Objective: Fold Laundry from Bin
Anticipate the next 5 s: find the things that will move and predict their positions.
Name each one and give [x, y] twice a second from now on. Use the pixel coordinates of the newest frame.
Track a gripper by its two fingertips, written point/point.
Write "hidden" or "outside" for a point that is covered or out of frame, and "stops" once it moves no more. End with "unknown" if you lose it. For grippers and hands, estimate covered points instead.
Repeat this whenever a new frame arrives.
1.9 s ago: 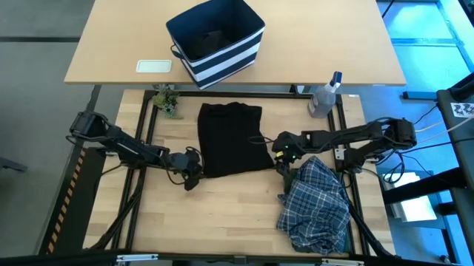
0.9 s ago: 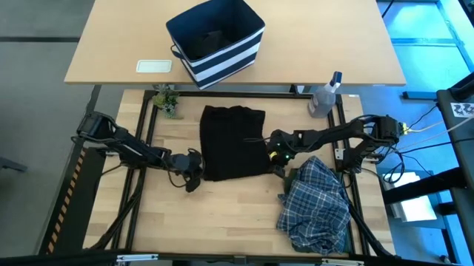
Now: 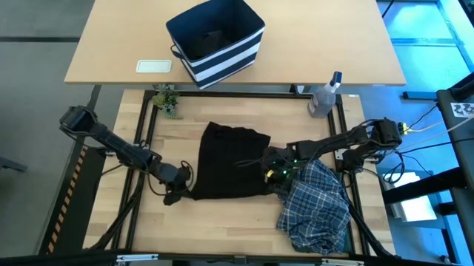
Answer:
black garment: [233, 163] [224, 170] [219, 176] stops
robot's left gripper: [191, 198]/[191, 198] [183, 206]/[183, 206] [177, 209]/[177, 209] [165, 200]/[165, 200] [157, 188]/[157, 188] [185, 184]/[185, 185] [176, 192]/[176, 195] [158, 205]/[159, 210] [196, 187]/[195, 194] [195, 197]/[195, 203] [196, 197]/[195, 204]
robot's right gripper: [265, 193]/[265, 191] [267, 198]/[267, 195] [258, 180]/[259, 173] [255, 156]/[257, 149] [255, 157]/[257, 151] [254, 157]/[256, 150] [254, 156]/[256, 149] [254, 156]/[256, 149] [255, 166]/[256, 159] [257, 159]/[258, 156] [261, 146]/[261, 146]

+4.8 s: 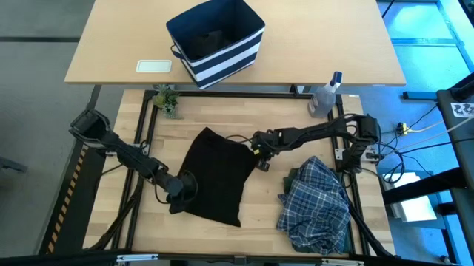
robot's left gripper: [194, 197]/[194, 204] [198, 194]/[197, 201] [207, 191]/[206, 199] [219, 207]/[217, 214] [215, 208]/[212, 216] [208, 208]/[206, 215] [206, 210]/[203, 217] [206, 210]/[203, 217] [205, 197]/[203, 204] [202, 183]/[201, 191] [203, 186]/[203, 190]
robot's right gripper: [259, 154]/[259, 153] [258, 141]/[258, 141] [252, 150]/[252, 149] [249, 160]/[250, 153] [251, 151]/[251, 150] [252, 162]/[252, 162] [258, 154]/[258, 154] [269, 154]/[268, 152] [260, 161]/[260, 159] [236, 153]/[236, 152] [226, 142]/[226, 142]

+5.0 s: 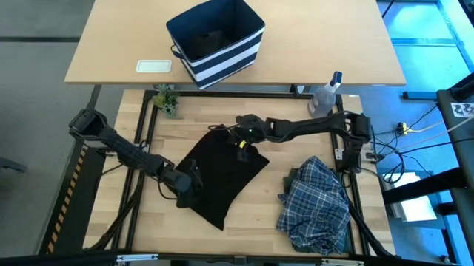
black garment: [218, 176] [218, 176] [220, 183] [220, 185] [220, 185] [220, 185] [220, 185] [220, 185] [224, 184] [229, 182] [234, 180]
robot's left gripper: [203, 186]/[203, 190] [210, 191]/[210, 193] [216, 203]/[216, 203] [217, 203]/[216, 203] [211, 196]/[211, 196] [182, 198]/[182, 198] [174, 200]/[172, 202] [181, 199]/[174, 207] [188, 201]/[181, 209] [211, 206]/[206, 214] [214, 202]/[209, 211]
robot's right gripper: [226, 142]/[226, 142] [223, 143]/[223, 143] [220, 142]/[220, 142] [229, 132]/[229, 132] [239, 144]/[239, 144] [234, 182]/[234, 182] [233, 196]/[231, 188] [233, 195]/[230, 184] [237, 196]/[235, 185] [255, 189]/[254, 179] [258, 181]/[257, 172]

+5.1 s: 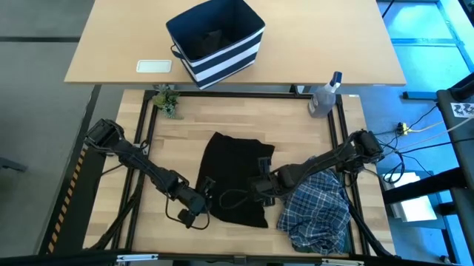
black garment: [235, 180] [235, 178] [235, 177] [235, 177] [235, 177] [232, 180] [224, 185] [221, 189] [219, 180] [218, 166] [217, 159]
robot's left gripper: [214, 202]/[209, 210] [215, 197]/[210, 205] [213, 197]/[209, 205] [206, 201]/[202, 209] [200, 205]/[194, 213] [199, 206]/[197, 210] [195, 226]/[195, 226] [194, 223]/[194, 223] [189, 205]/[189, 206] [191, 178]/[191, 178] [193, 179]/[193, 179]
robot's right gripper: [257, 184]/[257, 175] [258, 227]/[254, 217] [257, 227]/[253, 218] [258, 224]/[255, 216] [259, 221]/[257, 215] [258, 219]/[258, 216] [257, 219]/[257, 218] [252, 213]/[252, 212] [246, 188]/[246, 188] [242, 164]/[242, 164] [241, 164]/[241, 164]

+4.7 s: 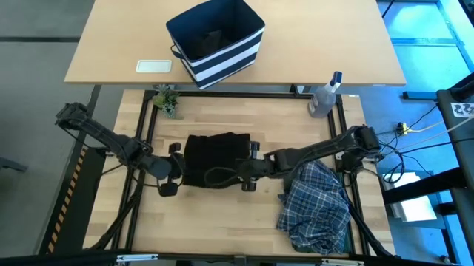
black garment: [217, 160] [216, 157] [211, 141] [208, 143] [216, 177] [217, 185] [216, 183] [217, 183] [217, 183] [214, 183] [212, 183]
robot's left gripper: [191, 174]/[191, 174] [194, 174]/[194, 174] [185, 146]/[185, 146] [187, 160]/[187, 160] [195, 203]/[195, 203] [188, 184]/[188, 184] [180, 172]/[180, 172] [183, 170]/[184, 174] [186, 163]/[187, 169] [202, 189]/[202, 195] [195, 197]/[195, 199]
robot's right gripper: [238, 164]/[238, 164] [243, 157]/[243, 157] [236, 126]/[236, 126] [235, 153]/[235, 153] [242, 200]/[242, 200] [246, 175]/[246, 175] [241, 153]/[241, 153] [242, 157]/[243, 154] [242, 159]/[243, 152] [240, 184]/[240, 182] [251, 182]/[251, 181]

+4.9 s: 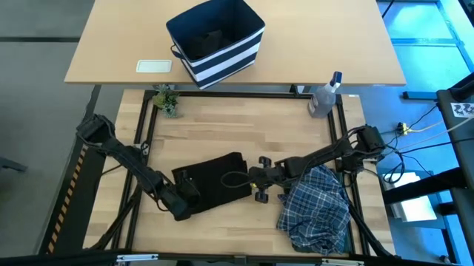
robot's left gripper: [195, 196]/[195, 199] [196, 195]/[196, 198] [198, 193]/[198, 196] [190, 195]/[190, 198] [201, 203]/[201, 206] [195, 207]/[195, 209] [188, 201]/[189, 204] [191, 196]/[191, 199] [207, 196]/[208, 199] stops
robot's right gripper: [250, 182]/[250, 182] [244, 178]/[244, 178] [236, 187]/[236, 187] [245, 187]/[245, 187] [244, 189]/[244, 189] [249, 189]/[249, 189] [256, 189]/[256, 189] [251, 194]/[251, 194] [244, 158]/[244, 158] [251, 143]/[251, 143] [246, 159]/[246, 159]

